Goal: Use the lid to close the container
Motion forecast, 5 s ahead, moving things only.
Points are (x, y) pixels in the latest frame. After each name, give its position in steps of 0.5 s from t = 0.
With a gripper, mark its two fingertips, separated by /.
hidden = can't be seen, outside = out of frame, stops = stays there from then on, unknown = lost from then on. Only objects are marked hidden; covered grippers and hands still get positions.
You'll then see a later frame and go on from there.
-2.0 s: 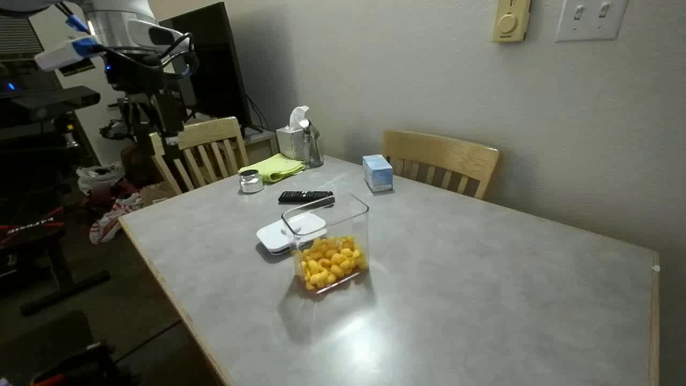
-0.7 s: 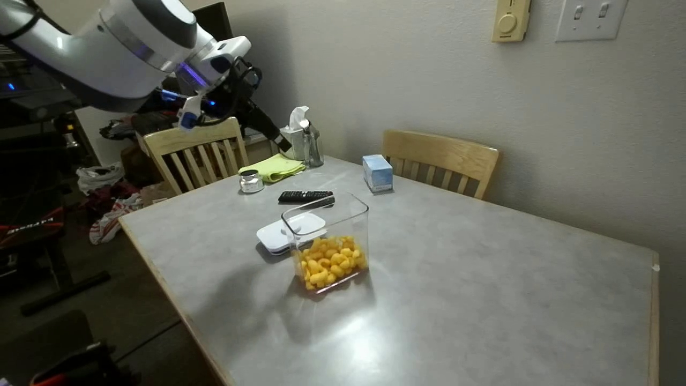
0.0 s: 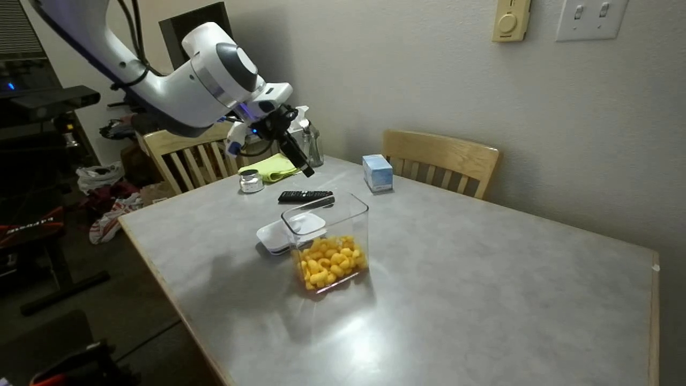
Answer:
gripper: (309, 173)/(302, 160) (298, 187)/(291, 172) (297, 205)/(290, 187) (299, 214)/(285, 196) (301, 216)/(284, 199) (300, 222)/(282, 207) (302, 230)/(280, 221) (310, 230)/(287, 223) (302, 230)/(281, 219) (297, 229)/(286, 222) (298, 228)/(286, 222)

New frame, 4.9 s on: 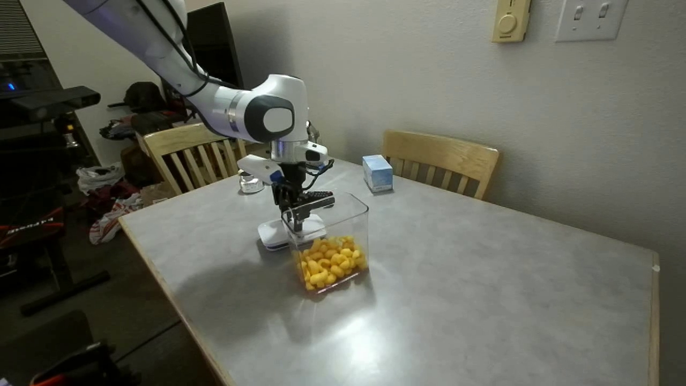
white container lid: (292, 229) (296, 226) (301, 221) (306, 209) (311, 184) (315, 173) (319, 173) (323, 175) (328, 188) (330, 194) (325, 194)
gripper: (297, 229)/(286, 222) (304, 224)/(289, 219) (311, 216)/(292, 215) (318, 206)/(298, 205) (322, 179)/(302, 179) (329, 158)/(310, 158) (335, 161)/(319, 159) (331, 171)/(316, 168) (341, 186)/(324, 181) (341, 192)/(323, 186) (336, 190)/(318, 184)

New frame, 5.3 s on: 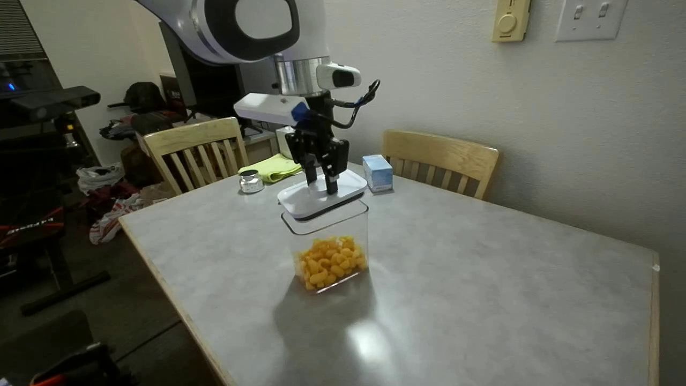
white container lid: (323, 194) (314, 203) (315, 208) (318, 204) (318, 202) (317, 202) (319, 204) stops
gripper: (332, 191)/(314, 185) (322, 199)/(304, 193) (325, 205)/(307, 198) (328, 202)/(311, 195) (327, 200)/(310, 193) (327, 200)/(310, 192) (330, 201)/(312, 193) (334, 205)/(316, 196) (333, 210)/(315, 201) (331, 205)/(314, 196) (334, 206)/(312, 196)

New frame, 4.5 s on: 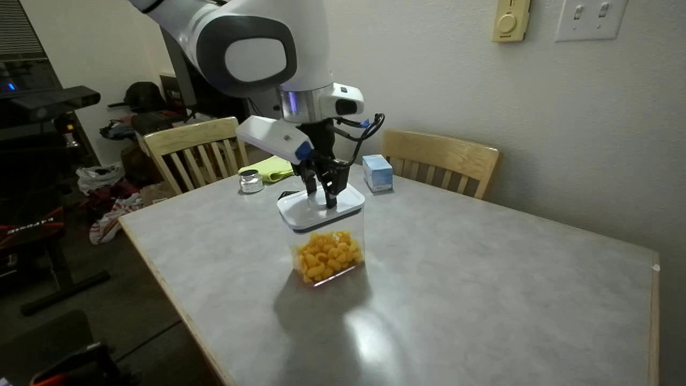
gripper: (331, 205)/(314, 196) (335, 206)/(311, 196) (343, 202)/(311, 192) (338, 197)/(323, 194) (326, 194)/(326, 193) (320, 198)/(319, 198) (316, 198)/(316, 198) (316, 201)/(315, 201) (311, 202)/(311, 201) (308, 184)/(308, 184) (317, 170)/(302, 167)

